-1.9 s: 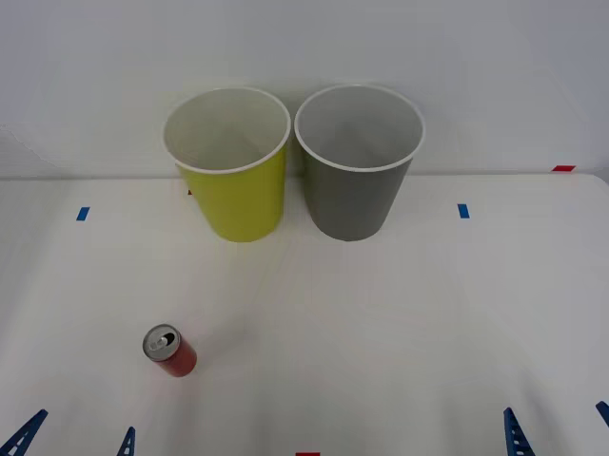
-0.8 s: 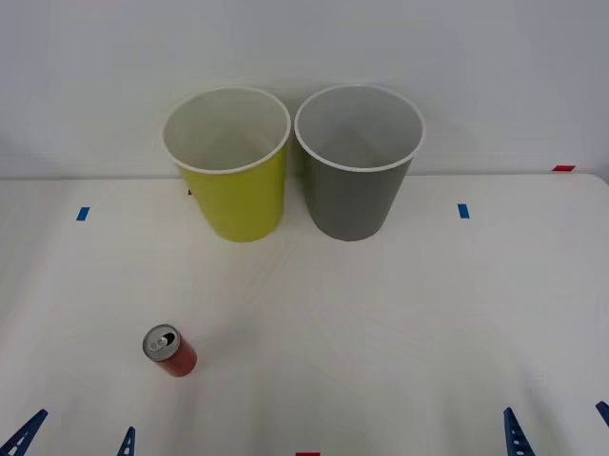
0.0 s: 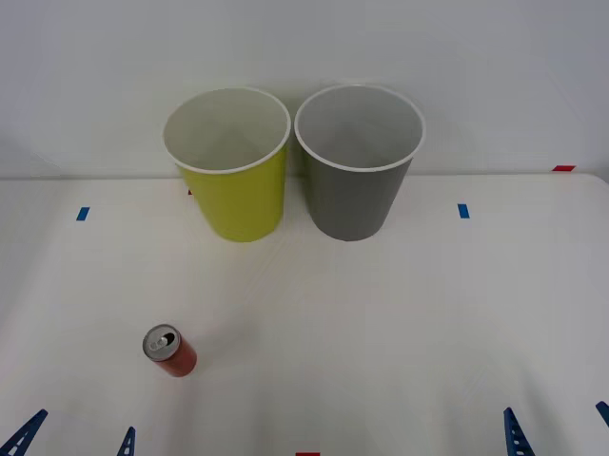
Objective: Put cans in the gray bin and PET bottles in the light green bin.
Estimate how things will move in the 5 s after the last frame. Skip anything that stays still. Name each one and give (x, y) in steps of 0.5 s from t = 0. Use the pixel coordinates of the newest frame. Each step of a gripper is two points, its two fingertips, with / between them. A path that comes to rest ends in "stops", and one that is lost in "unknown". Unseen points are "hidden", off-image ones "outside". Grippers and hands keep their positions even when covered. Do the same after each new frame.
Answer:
robot's left gripper: (127, 432)/(46, 416) (127, 432)/(46, 416) (127, 432)/(46, 416) (131, 436)/(52, 419) (136, 443)/(68, 409) (158, 418)/(102, 379) (188, 389)/(140, 348) (204, 363)/(157, 324) (212, 355)/(166, 316) (208, 351)/(170, 319) (195, 339)/(186, 331)

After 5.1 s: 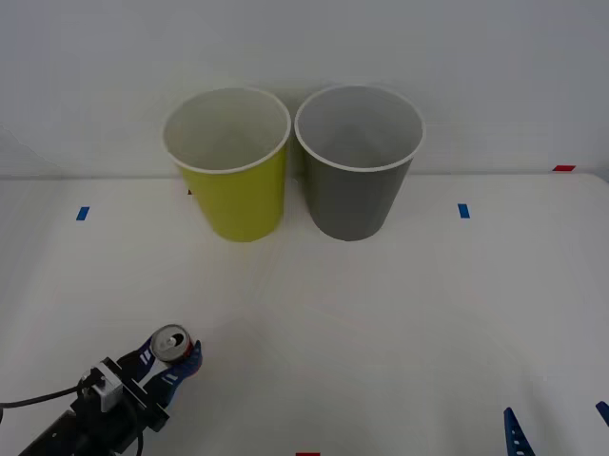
red soda can: (177, 351) (179, 349) (201, 341) (218, 302) (223, 265) (216, 227) (194, 162) (189, 77) (229, 32) (273, 2) (325, 1)
robot's left gripper: (195, 339)/(187, 332) (196, 336)/(190, 332) (218, 328)/(213, 324) (239, 294)/(236, 290) (251, 245)/(247, 240) (242, 217)/(238, 214) (218, 155)/(215, 151) (220, 56)/(216, 53) outside outside outside

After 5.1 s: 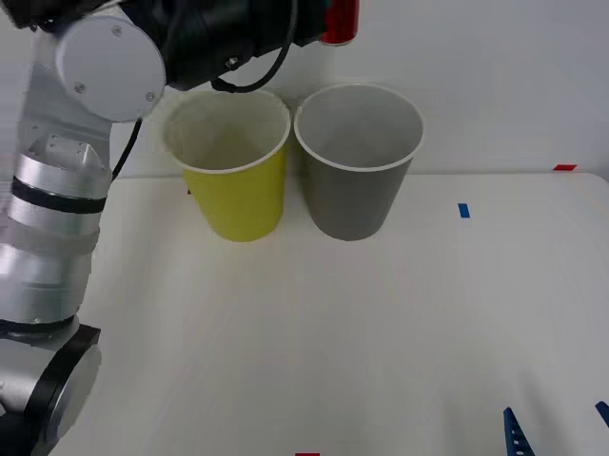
red soda can: (339, 1) (367, 15) (382, 34) (387, 44) hidden hidden hidden hidden hidden hidden hidden
robot's left gripper: outside outside (403, 18)/(399, 16) (404, 27)/(400, 25) (427, 37)/(374, 10) (421, 30)/(359, 3) (366, 39)/(308, 2) (316, 44)/(258, 0) (248, 112)/(193, 71) (215, 140)/(161, 103) (195, 144)/(130, 111)

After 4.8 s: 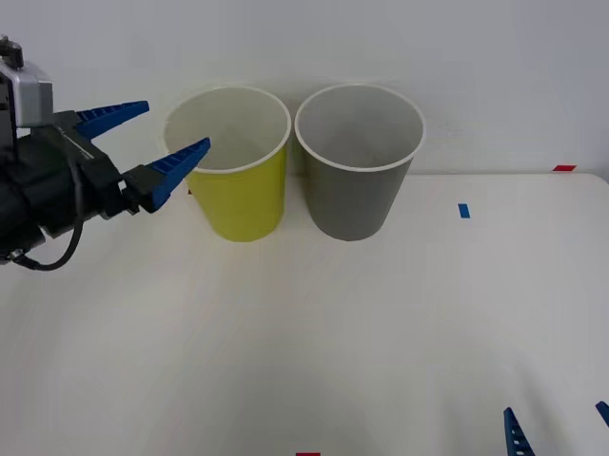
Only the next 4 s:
robot's left gripper: (203, 145)/(147, 110) (181, 174)/(112, 147) (158, 229)/(85, 206) (146, 282)/(68, 260) (135, 356)/(58, 337) (116, 408)/(33, 393) (110, 439)/(22, 427) stops

